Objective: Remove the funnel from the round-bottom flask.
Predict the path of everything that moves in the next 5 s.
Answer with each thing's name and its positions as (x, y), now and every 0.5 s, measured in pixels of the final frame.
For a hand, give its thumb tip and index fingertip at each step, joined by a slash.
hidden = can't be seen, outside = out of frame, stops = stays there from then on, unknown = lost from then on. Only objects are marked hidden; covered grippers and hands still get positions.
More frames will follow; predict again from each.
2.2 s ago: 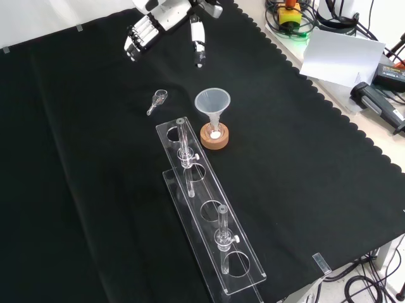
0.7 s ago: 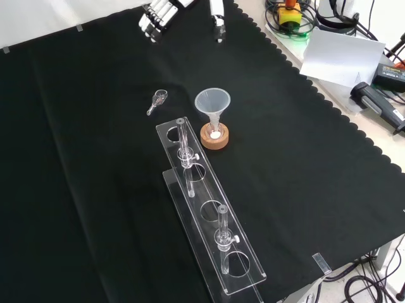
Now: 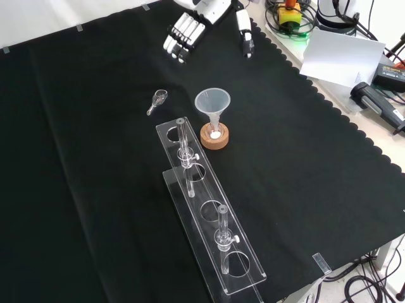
white five-fingered robot hand: (248, 57)/(183, 62) (258, 69)/(192, 76) (260, 79)/(196, 88) (260, 88)/(197, 98) (253, 93)/(191, 103) (246, 98)/(185, 106) (246, 99)/(185, 108) (246, 100)/(186, 109) (245, 101)/(186, 110) (245, 103)/(185, 111) (244, 104)/(184, 111)

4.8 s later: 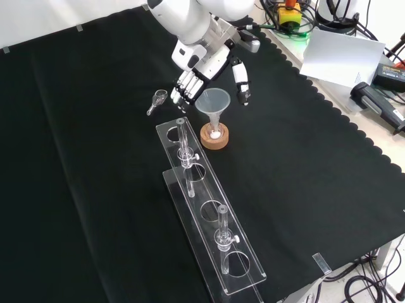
translucent plastic funnel: (213, 106) (213, 106) (213, 106) (213, 106) (213, 106) (212, 106) (212, 105) (212, 104) (211, 101) (210, 97) (208, 93)
white five-fingered robot hand: (245, 104)/(185, 112) (243, 105)/(182, 110) (243, 105)/(182, 111) (242, 105)/(182, 110) (242, 105)/(182, 110) (240, 105)/(184, 109) (237, 105)/(185, 108) (235, 105)/(185, 106) (234, 102)/(184, 103) (233, 99)/(183, 100) (232, 96)/(182, 97)

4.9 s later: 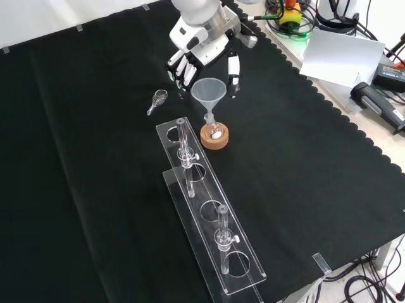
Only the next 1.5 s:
translucent plastic funnel: (209, 95) (206, 88) (203, 78) (202, 74)
white five-fingered robot hand: (232, 97)/(182, 98) (229, 92)/(179, 92) (227, 83)/(177, 81) (226, 79)/(175, 78)

